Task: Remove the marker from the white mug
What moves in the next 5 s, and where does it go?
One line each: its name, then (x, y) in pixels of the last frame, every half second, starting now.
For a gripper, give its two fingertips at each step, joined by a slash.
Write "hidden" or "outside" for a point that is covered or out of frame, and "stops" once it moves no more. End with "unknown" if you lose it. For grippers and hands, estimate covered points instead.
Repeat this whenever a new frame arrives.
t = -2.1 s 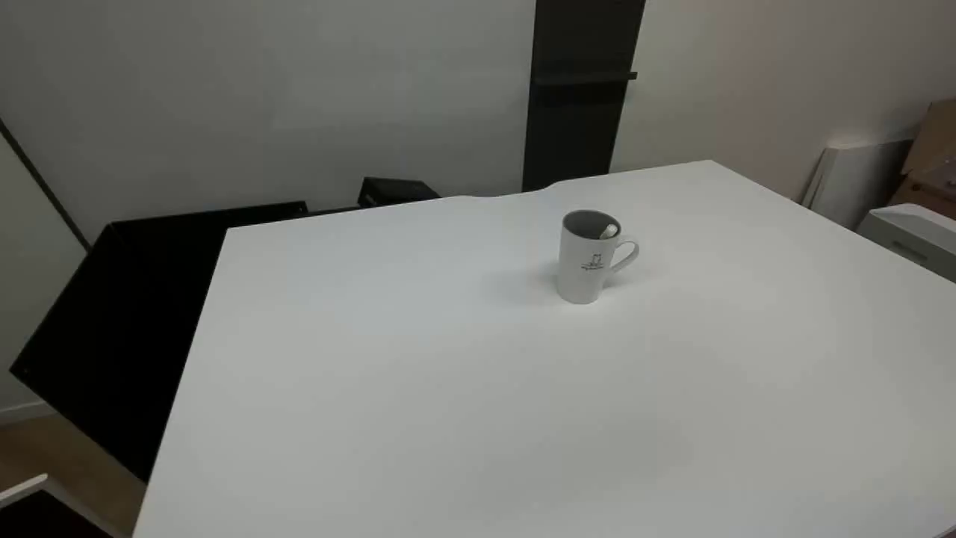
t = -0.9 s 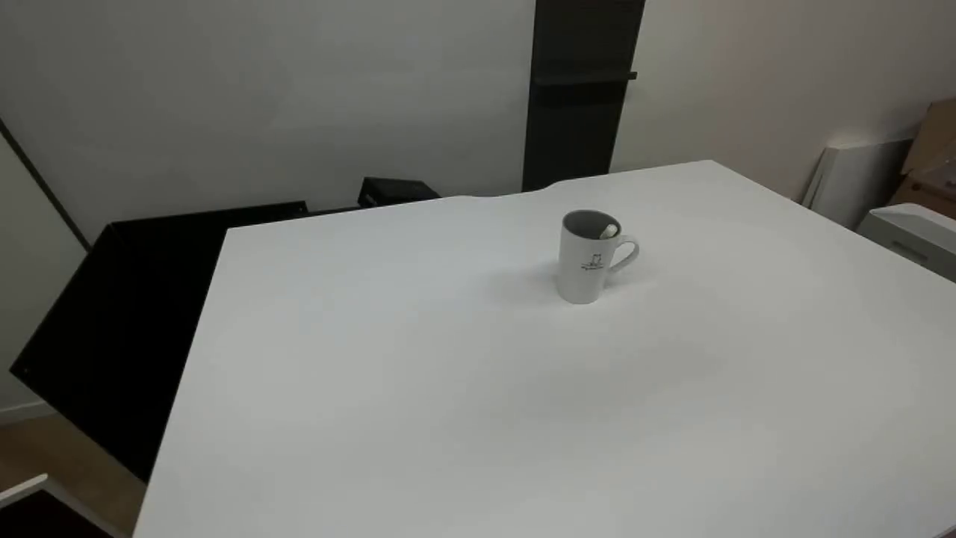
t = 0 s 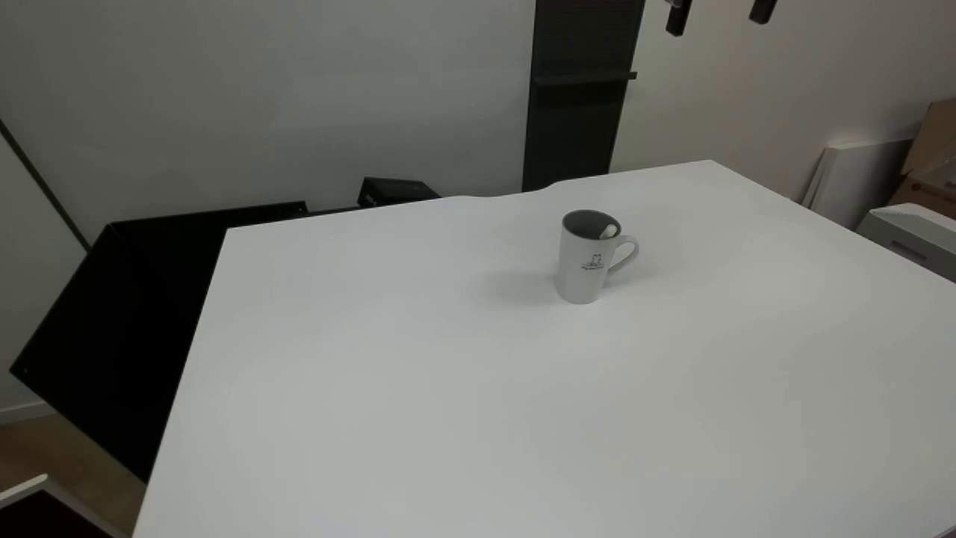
gripper: (753, 19)/(676, 30) (677, 71)/(608, 89) (656, 99)/(590, 118) (672, 115)/(607, 134) (668, 117)/(605, 137) (620, 165)/(568, 183) (629, 197)/(583, 217) (644, 219)/(601, 240) (641, 220)/(600, 243) (633, 217)/(592, 240) (626, 225)/(595, 244)

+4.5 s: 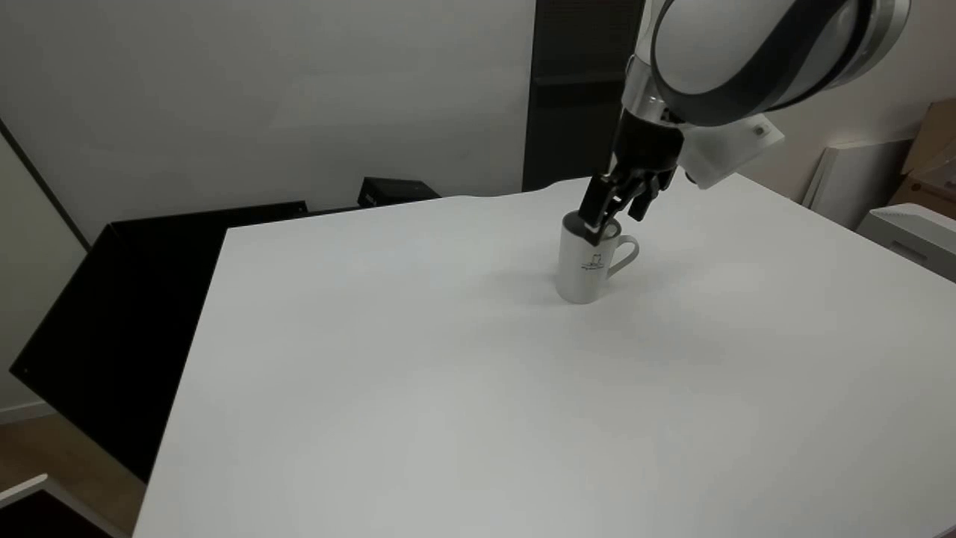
black and white marker: (592, 259) (589, 256) (587, 253) (580, 248) (584, 248) (583, 248) (584, 248) (584, 247) (586, 244) (601, 192) (616, 141)
gripper: (633, 217)/(593, 240) (626, 224)/(595, 244) (613, 228)/(600, 238) (604, 213)/(594, 221) (608, 198)/(585, 217) (619, 188)/(583, 218) (620, 199)/(585, 227) (609, 210)/(591, 225) (601, 203)/(591, 211) (595, 129)/(582, 135) (624, 73)/(609, 79)

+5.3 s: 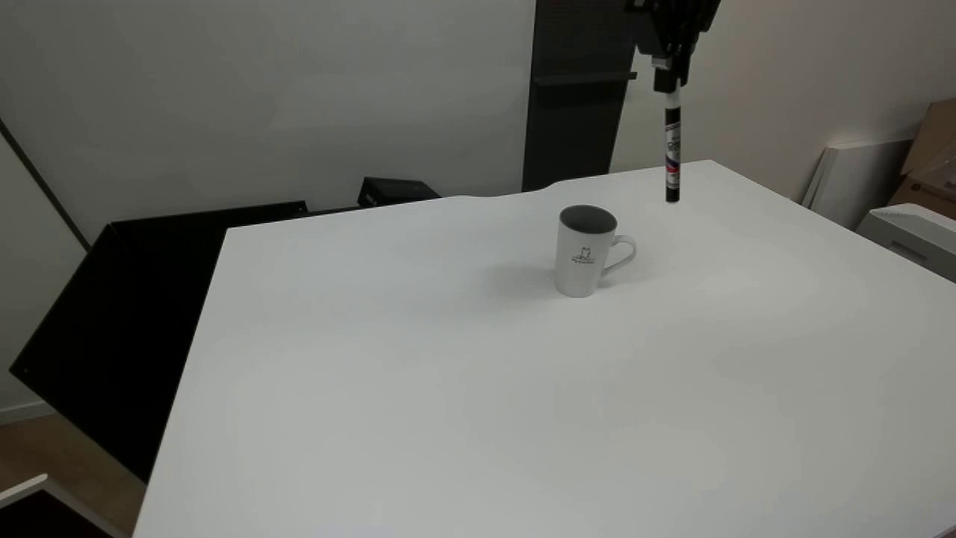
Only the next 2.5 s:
black and white marker: (672, 143) (728, 207) (755, 293) (760, 344) (761, 359) (762, 369)
gripper: (676, 81)/(663, 90) (721, 152)/(711, 163) (740, 241)/(730, 251) (748, 294)/(736, 302) (740, 302)/(724, 312) (694, 243)/(660, 263)

